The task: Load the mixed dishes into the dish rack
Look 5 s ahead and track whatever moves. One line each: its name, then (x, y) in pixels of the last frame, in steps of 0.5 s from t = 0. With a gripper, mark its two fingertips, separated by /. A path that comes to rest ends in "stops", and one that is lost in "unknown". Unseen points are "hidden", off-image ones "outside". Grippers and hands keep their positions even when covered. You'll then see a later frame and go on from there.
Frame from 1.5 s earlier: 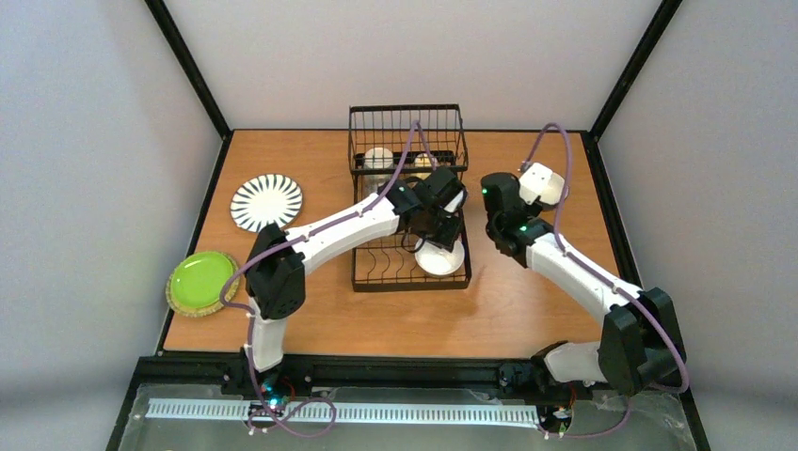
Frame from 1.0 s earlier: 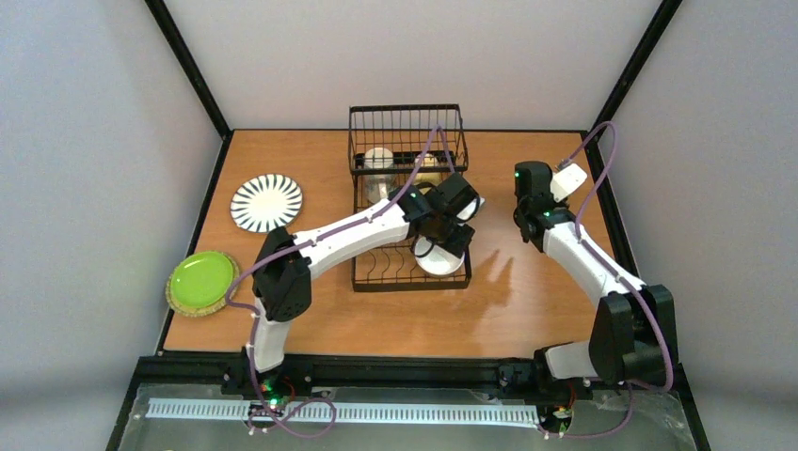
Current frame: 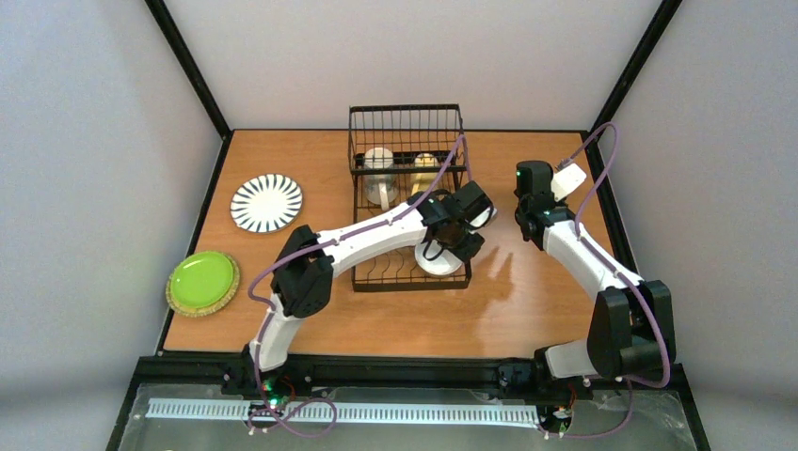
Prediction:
cream floral bowl: (439, 252) (438, 250) (436, 249) (433, 251) (429, 253) (425, 255) (439, 253) (446, 251) (452, 248) stops
left gripper: (468, 252)/(460, 259) (466, 253)/(459, 260) (465, 254)/(458, 260) (456, 250)/(448, 257) (447, 247)/(438, 253) (438, 243)/(429, 249) (439, 237)/(430, 246) (442, 233)/(433, 243) (446, 231)/(437, 241) stops

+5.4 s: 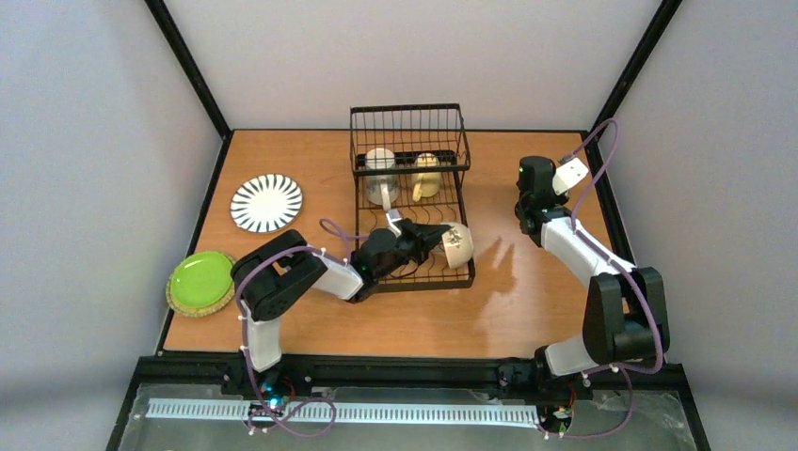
left gripper: (451, 227)/(444, 238) (454, 233)/(446, 243) (453, 235)/(445, 245) (460, 233)/(453, 243) (459, 236)/(451, 245) (457, 238)/(450, 248) (459, 243)/(453, 255) (464, 242)/(456, 256) (465, 240)/(456, 253) (453, 238)/(446, 250) (423, 244)/(414, 255)
right gripper: (524, 199)/(537, 197) (524, 199)/(537, 197) (524, 199)/(537, 197) (524, 199)/(537, 197) (523, 199)/(537, 197) (522, 199)/(536, 197) (522, 199)/(536, 197) (522, 198)/(536, 196) (522, 196)/(536, 193) (519, 190)/(534, 188) (523, 183)/(537, 183)

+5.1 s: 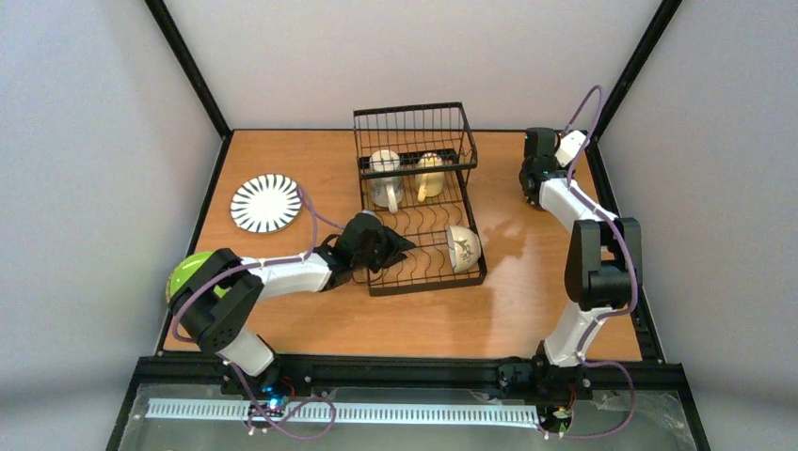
cream floral bowl: (464, 249) (464, 249) (462, 249) (456, 250) (450, 251) (445, 253) (443, 253) (443, 253) (443, 253) (443, 253) (433, 254)
teal bowl with white interior: (544, 189) (544, 189) (544, 189) (544, 189) (544, 189) (544, 189) (544, 189) (544, 191) (528, 190) (501, 186) hidden
black wire dish rack: (419, 199) (419, 199) (417, 199) (412, 199) (407, 199) (404, 199) (402, 199) (401, 199) stops
left gripper: (416, 245)/(407, 257) (401, 247)/(394, 253) (394, 247)/(385, 254) (388, 246)/(379, 252) (382, 243)/(373, 251) (378, 243)/(370, 249) (377, 242)/(368, 248) (371, 233)/(362, 240) (367, 230)/(358, 237) stops
right gripper: (524, 182)/(537, 182) (522, 178)/(536, 179) (523, 178)/(537, 179) (523, 177)/(535, 179) (520, 177)/(533, 180) (520, 178)/(531, 182) (521, 180)/(530, 184) (523, 181)/(530, 185) (506, 180)/(513, 184) (477, 177)/(484, 181) (453, 206)/(461, 209)

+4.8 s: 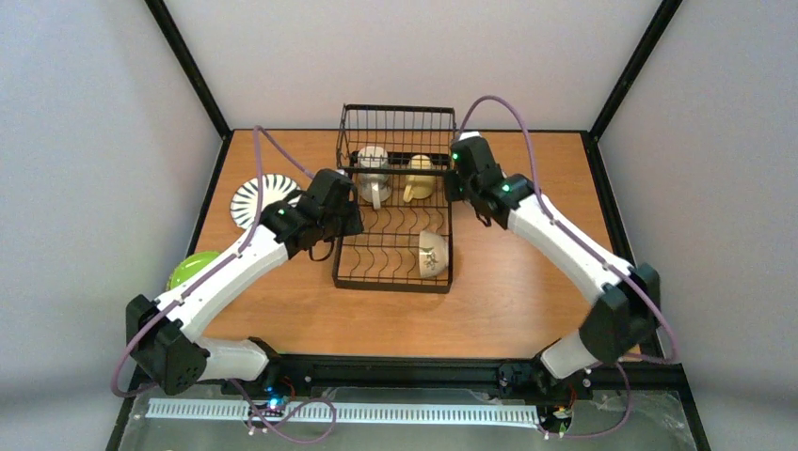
teal bowl with white interior: hidden (480, 224) (436, 269) (426, 280) (419, 277) (411, 275) (407, 273) (407, 267) (407, 262) (394, 255) (378, 247)
left gripper: (363, 227)/(355, 234) (363, 222)/(357, 229) (377, 219)/(370, 227) (388, 242)/(383, 247) (389, 252)/(384, 257) (391, 261)/(386, 266) (394, 263)/(388, 268) (393, 255)/(387, 260) (393, 248)/(387, 253) (377, 245)/(370, 250) (363, 250)/(355, 255)
right gripper: (454, 189)/(461, 193) (453, 230)/(460, 232) (418, 288)/(424, 283) (414, 305)/(419, 299) (410, 303)/(414, 297) (405, 301)/(409, 295) (401, 299)/(405, 293) (398, 292)/(403, 286) (395, 285)/(400, 279) (394, 278)/(404, 269) (415, 239)/(426, 239)

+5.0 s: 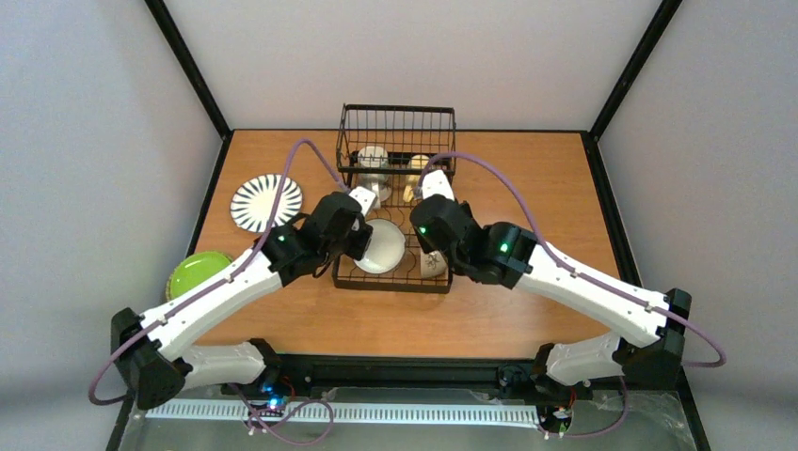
teal bowl with white interior: (378, 247) (372, 237) (372, 225) (378, 215) (384, 204) (389, 191) (391, 176) (395, 158) (403, 130) (410, 102) (408, 88)
left gripper: (363, 250)/(355, 255) (357, 244)/(349, 249) (360, 233)/(353, 238) (367, 216)/(362, 232) (374, 200)/(371, 225) (379, 187)/(375, 211) (372, 175)/(365, 193) (367, 157)/(357, 172) (369, 116)/(359, 134) (373, 75)/(363, 97) (386, 72)/(377, 95)
right gripper: (415, 239)/(426, 239) (399, 233)/(409, 234) (395, 227)/(403, 228) (398, 216)/(405, 217) (401, 205)/(408, 206) (405, 192)/(412, 193) (408, 174)/(416, 174) (413, 153)/(421, 151) (424, 123)/(434, 116) (435, 92)/(445, 81) (429, 81)/(439, 69)

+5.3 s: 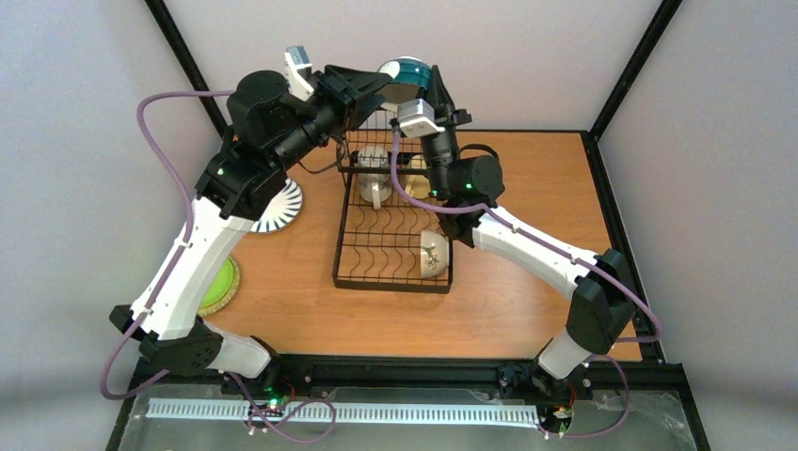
teal bowl with white interior: (407, 83) (414, 90) (423, 96) (425, 101) (427, 109) (430, 113) (430, 113) (428, 105) (429, 103) (425, 111) (421, 120)
left gripper: (394, 76)/(384, 98) (418, 78)/(410, 102) (430, 81)/(424, 104) (434, 81)/(429, 104) (434, 87)/(428, 107) (434, 93)/(426, 108) (435, 94)/(426, 108) (432, 84)/(422, 99) (435, 83)/(425, 98) (434, 92)/(424, 107) (433, 102)/(423, 116)
right gripper: (425, 78)/(435, 65) (435, 83)/(445, 71) (443, 91)/(453, 80) (444, 97)/(455, 86) (442, 104)/(452, 94) (438, 109)/(448, 100) (439, 112)/(450, 104) (444, 114)/(462, 105) (443, 114)/(462, 107) (455, 116)/(474, 108) (466, 117)/(486, 110)

